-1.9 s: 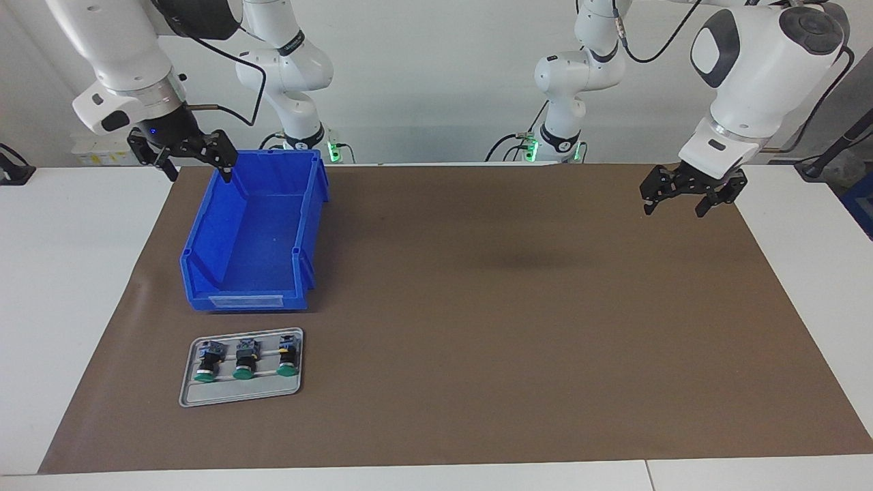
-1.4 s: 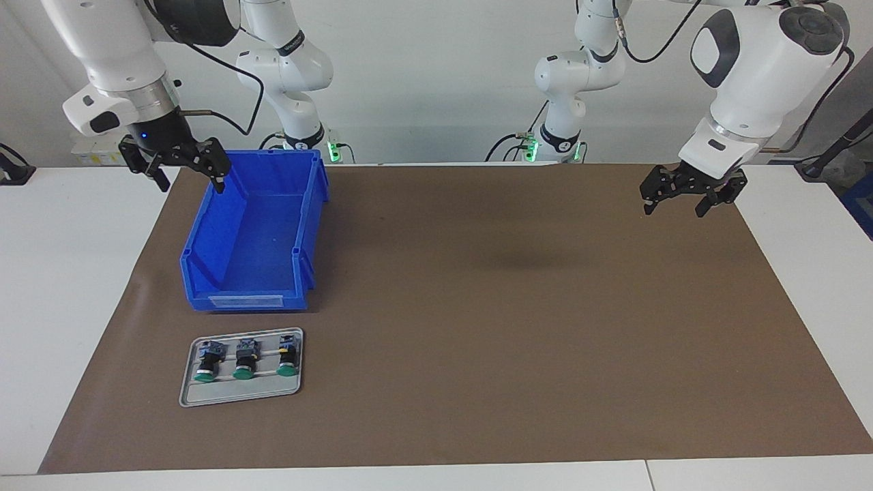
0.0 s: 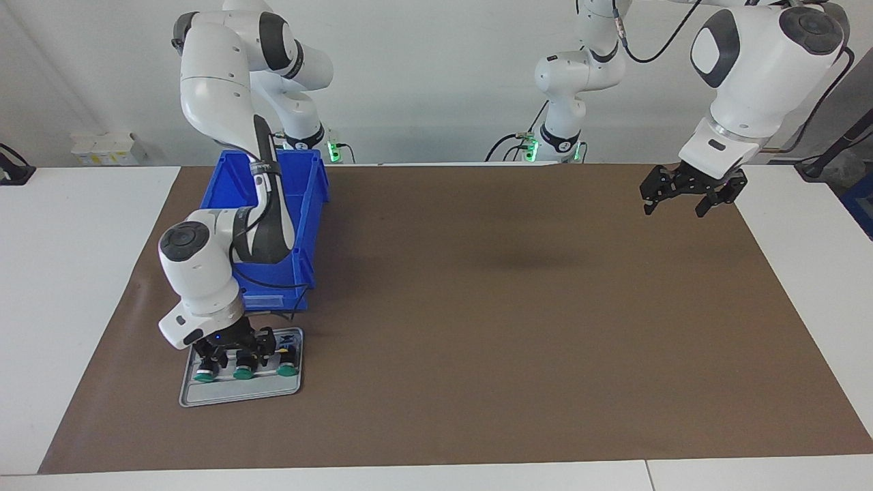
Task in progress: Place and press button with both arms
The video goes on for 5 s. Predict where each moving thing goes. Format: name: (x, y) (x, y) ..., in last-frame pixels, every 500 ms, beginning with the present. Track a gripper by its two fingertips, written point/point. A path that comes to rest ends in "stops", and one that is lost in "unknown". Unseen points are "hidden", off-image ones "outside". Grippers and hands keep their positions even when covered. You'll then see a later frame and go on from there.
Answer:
green-capped push button: (245, 359) (245, 361) (240, 360) (248, 339) (334, 291) (415, 282) (480, 276) stops
robot's left gripper: (651, 210)/(700, 212) (651, 210)/(700, 212) (651, 210)/(700, 212) (651, 210)/(700, 212) (651, 210)/(700, 212) (651, 210)/(700, 212) (635, 204)/(684, 207) (608, 218)/(656, 225) (571, 214)/(613, 232) (517, 237)/(548, 261) (490, 267)/(513, 291)
robot's right gripper: (225, 363)/(263, 362) (231, 361)/(261, 359) (233, 368)/(252, 368) (237, 331)/(252, 340) (349, 281)/(354, 297) (444, 257)/(447, 272) (479, 275)/(483, 288) (484, 270)/(488, 287) (443, 264)/(458, 291) (327, 257)/(357, 279) (207, 240)/(251, 253)

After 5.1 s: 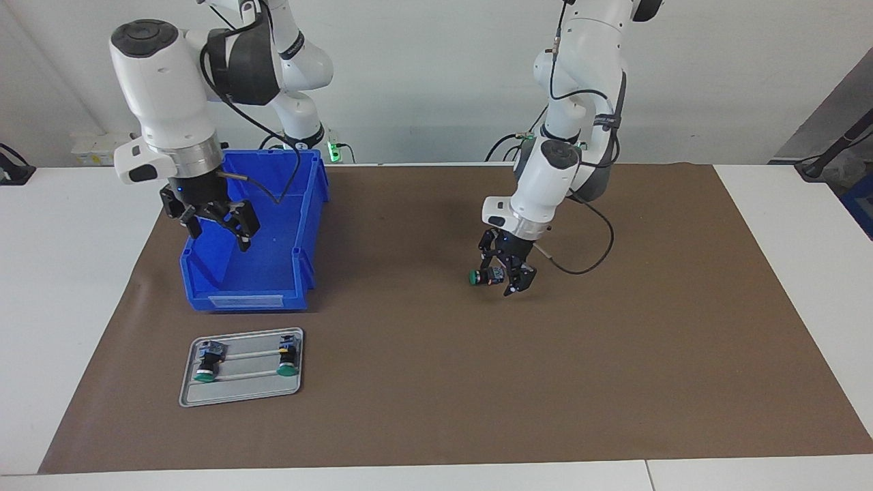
green-capped push button: (486, 277) (486, 277) (486, 277) (486, 277) (484, 274) (483, 272) (485, 274) (495, 280) (512, 284) (527, 281) (528, 269)
robot's left gripper: (485, 269)/(507, 294) (471, 270)/(491, 295) (474, 268)/(493, 293) (469, 261)/(487, 286) (470, 260)/(485, 282) (473, 266)/(481, 279) (474, 271)/(483, 283) (488, 280)/(498, 292) (512, 283)/(522, 297) (523, 279)/(532, 294) (518, 268)/(525, 283)
robot's right gripper: (198, 235)/(243, 247) (161, 190)/(211, 198) (164, 174)/(213, 182) (180, 177)/(228, 184) stops

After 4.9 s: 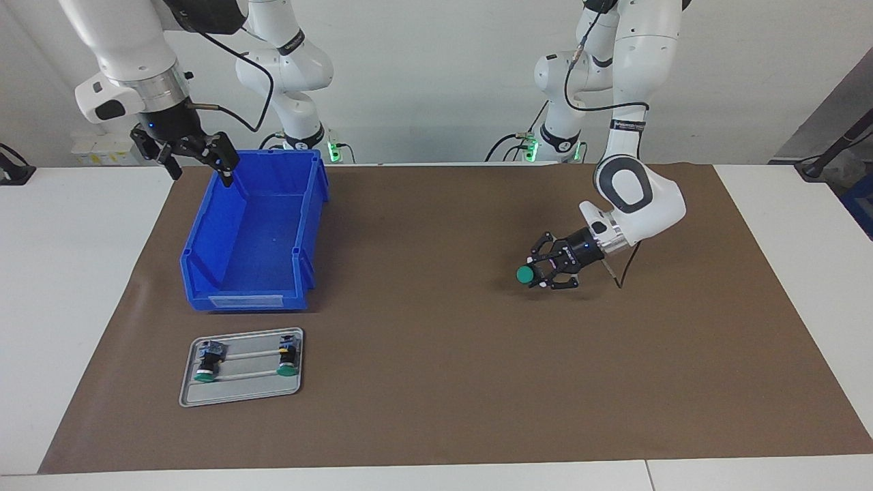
green-capped push button: (531, 274) (521, 258) (526, 253) (511, 249) (495, 252) (490, 249) (487, 247) (488, 247) (489, 246) stops
robot's left gripper: (522, 272)/(531, 287) (513, 255)/(520, 270) (513, 246)/(520, 261) (501, 251)/(508, 265) (489, 250)/(495, 264) (479, 244)/(484, 257) (479, 243)/(485, 257) (480, 243)/(485, 257) (483, 242)/(487, 255) stops

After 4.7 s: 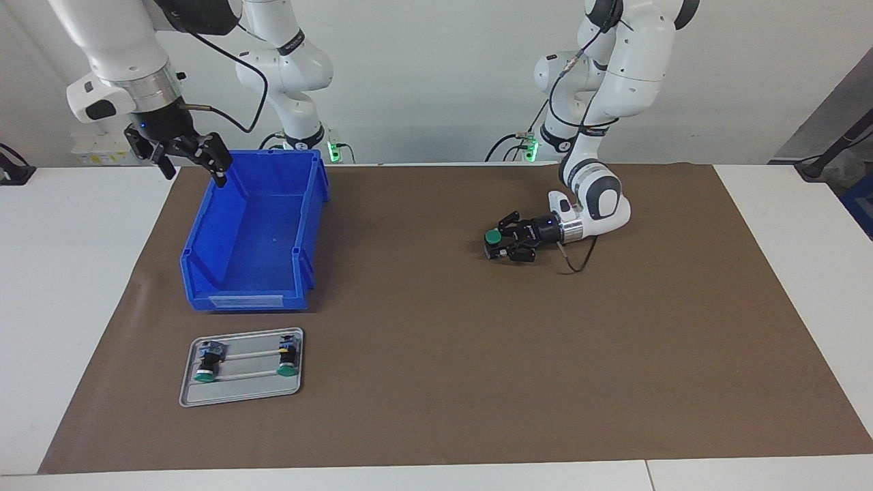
robot's left gripper: (487, 241)/(491, 254) (491, 243)/(496, 257) (490, 240)/(496, 257) (490, 237)/(498, 259) (509, 248)/(518, 271) (521, 254)/(530, 281) (558, 252)/(570, 282) (567, 230)/(586, 256) (515, 227)/(520, 231) (515, 235)/(515, 235) (506, 236)/(506, 236)

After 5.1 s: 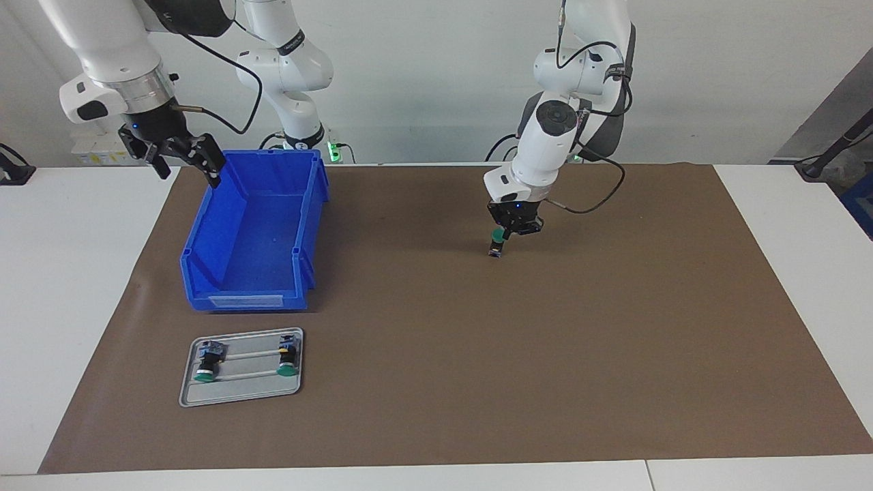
robot's left gripper: (506, 237)/(506, 237) (506, 239)/(506, 239) (504, 241)/(504, 241) (503, 242)/(503, 242) (503, 242)/(504, 242) (525, 240)/(526, 240) (598, 234)/(599, 234) (621, 228)/(637, 231) (643, 227)/(679, 230) (637, 225)/(686, 228) (631, 223)/(679, 226)
robot's right gripper: (168, 175)/(214, 184) (165, 175)/(212, 184) (166, 175)/(212, 184) (166, 175)/(212, 184) (166, 175)/(212, 184) (166, 179)/(213, 188) (260, 190)/(303, 201) (412, 204)/(447, 219) (466, 225)/(496, 242) (478, 230)/(508, 244) (482, 237)/(503, 246)

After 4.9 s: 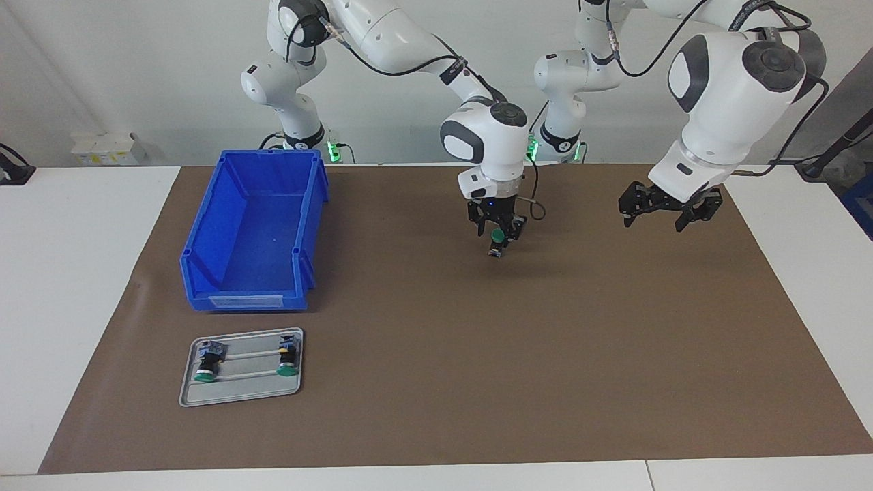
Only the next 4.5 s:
green-capped push button: (498, 243) (489, 243) (389, 228) (291, 224) (244, 249) (254, 260) (259, 263) stops
robot's left gripper: (630, 223)/(678, 227) (641, 224)/(688, 227) (641, 219)/(690, 222) (634, 213)/(682, 216) (623, 213)/(671, 215) (624, 215)/(672, 218) (640, 214)/(688, 214) (652, 214)/(699, 213) stops
robot's right gripper: (481, 236)/(504, 246) (480, 242)/(493, 247) (415, 223)/(430, 227) (268, 213)/(285, 216) (234, 254)/(249, 254) (248, 260)/(262, 261) (235, 260)/(265, 261) (193, 225)/(237, 226) (158, 172)/(209, 175) (166, 186)/(217, 189)

